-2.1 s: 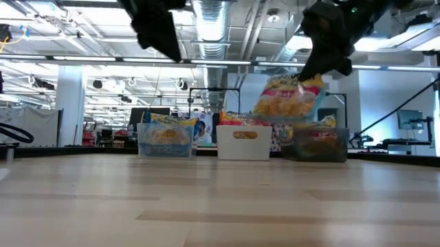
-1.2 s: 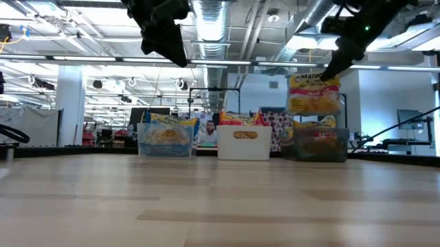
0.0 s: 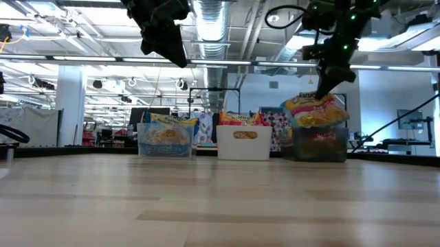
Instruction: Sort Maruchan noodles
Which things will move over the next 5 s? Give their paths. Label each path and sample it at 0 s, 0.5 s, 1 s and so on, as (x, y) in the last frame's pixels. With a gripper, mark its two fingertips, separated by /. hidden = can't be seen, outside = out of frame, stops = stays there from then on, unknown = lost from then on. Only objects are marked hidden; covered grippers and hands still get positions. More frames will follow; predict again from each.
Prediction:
yellow and pink ramen packet: (315, 110) (315, 111) (315, 112) (316, 112) (318, 113) (318, 113) (319, 114) (319, 114) (316, 116) (311, 118) (309, 119)
robot's right gripper: (316, 98)/(316, 98) (318, 103)/(317, 102) (320, 102)/(320, 99) (322, 101)/(321, 98) (328, 104)/(327, 99) (332, 95)/(331, 89) (322, 78)/(324, 79) (322, 106)/(324, 108) (325, 118)/(327, 118) (315, 123)/(317, 122) (318, 119)/(320, 120)

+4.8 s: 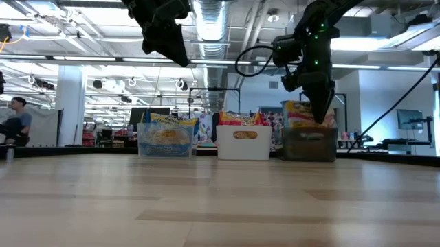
robot's left gripper: (187, 65)/(187, 65) (187, 65)/(187, 65) (187, 65)/(187, 65) (187, 65)/(187, 65) (184, 63)/(184, 63) (153, 46)/(153, 46) (123, 31)/(123, 31) (63, 6)/(63, 6) (53, 5)/outside outside outside
robot's right gripper: (318, 123)/(320, 123) (309, 114)/(312, 114) (308, 122)/(311, 122) (305, 122)/(309, 123) (306, 104)/(309, 105) (320, 88)/(322, 91) (350, 87)/(353, 90) (348, 72)/(351, 79) (360, 47)/(361, 60) (373, 52)/(372, 68) (387, 58)/(382, 78)

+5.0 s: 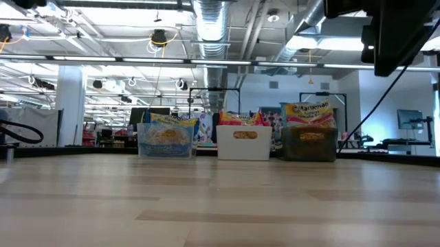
blue soy sauce ramen packet: hidden hidden hidden (19, 170) (78, 163) (140, 156) (163, 153) (167, 152) (173, 151) (179, 149) (185, 148)
robot's left gripper: outside outside outside outside (103, 134)/(103, 134) (164, 137)/(164, 137) (185, 131)/(185, 131) (189, 129)/(189, 129) (189, 129)/(189, 129) (202, 122)/(202, 122) (204, 120)/(204, 120)
robot's right gripper: (387, 58)/(382, 78) (392, 40)/(385, 64) (392, 40)/(384, 64) (371, 47)/(368, 69) (305, 46)/(304, 64) (309, 45)/(308, 63) (285, 76)/(287, 85) (297, 105)/(297, 109) (274, 95)/(272, 105) (264, 72)/(259, 87) (247, 93)/(244, 109)

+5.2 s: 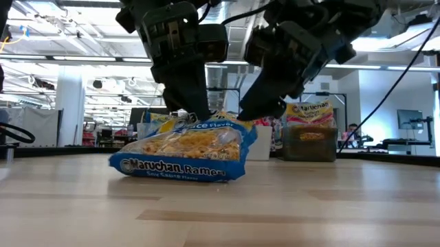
blue soy sauce ramen packet: (187, 148) (196, 146) (206, 145) (212, 144) (209, 141) (208, 136) (210, 127) (209, 124) (206, 118) (202, 103) (203, 104)
robot's left gripper: (207, 119)/(207, 119) (212, 116)/(212, 116) (224, 110)/(224, 110) (228, 112)/(228, 112) (227, 105)/(229, 97) (209, 99)/(212, 83) (199, 98)/(200, 81) (196, 97)/(192, 80) (196, 97)/(192, 80) (197, 97)/(194, 81) (194, 89)/(194, 89)
robot's right gripper: (242, 105)/(240, 120) (237, 110)/(236, 130) (238, 111)/(239, 133) (241, 125)/(241, 127) (241, 126)/(241, 127) (236, 107)/(236, 108) (238, 99)/(238, 99) (232, 93)/(232, 93) (231, 93)/(231, 94) (220, 68)/(220, 69) (224, 69)/(223, 75)

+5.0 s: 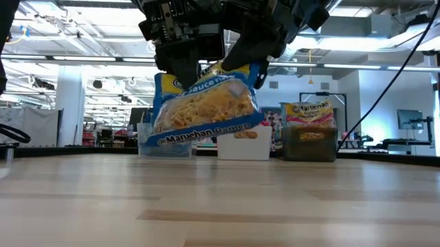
blue soy sauce ramen packet: (203, 104) (190, 130) (191, 130) (192, 131) (188, 129) (186, 130) (194, 131) (194, 134) (194, 125) (195, 109) (198, 99)
robot's left gripper: (193, 89)/(193, 89) (179, 98)/(179, 98) (180, 101)/(180, 101) (181, 105)/(177, 95) (176, 107)/(171, 96) (175, 108)/(169, 97) (183, 108)/(177, 97) (188, 110)/(183, 99) (191, 99)/(187, 89) (186, 72)/(181, 55) (188, 84)/(183, 58)
robot's right gripper: (224, 69)/(223, 75) (239, 70)/(238, 86) (242, 71)/(241, 86) (234, 67)/(231, 86) (231, 63)/(227, 82) (234, 87)/(229, 100) (231, 95)/(225, 107) (225, 129)/(222, 135) (224, 121)/(224, 122) (226, 99)/(226, 100) (228, 86)/(228, 87)

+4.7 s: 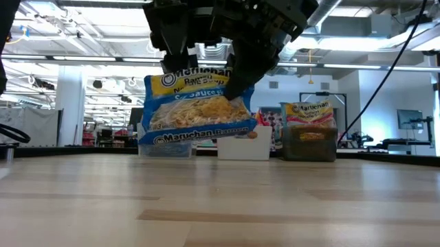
blue soy sauce ramen packet: (197, 107) (198, 94) (195, 85) (192, 75) (193, 71) (183, 80) (169, 92) (168, 93) (161, 98) (161, 101) (166, 102)
robot's left gripper: (184, 75)/(180, 53) (189, 88)/(184, 63) (185, 86)/(179, 60) (188, 84)/(181, 58) (185, 71)/(181, 58) (180, 72)/(177, 60) (163, 93)/(162, 88) (157, 93)/(156, 91) (160, 95)/(158, 96) (156, 100)/(155, 100) (165, 99)/(163, 98)
robot's right gripper: (228, 98)/(227, 98) (226, 81)/(226, 82) (227, 77)/(226, 79) (217, 69)/(217, 71) (215, 64)/(215, 65) (220, 60)/(218, 69) (247, 35)/(245, 51) (264, 37)/(262, 48) (264, 52)/(265, 58) stops

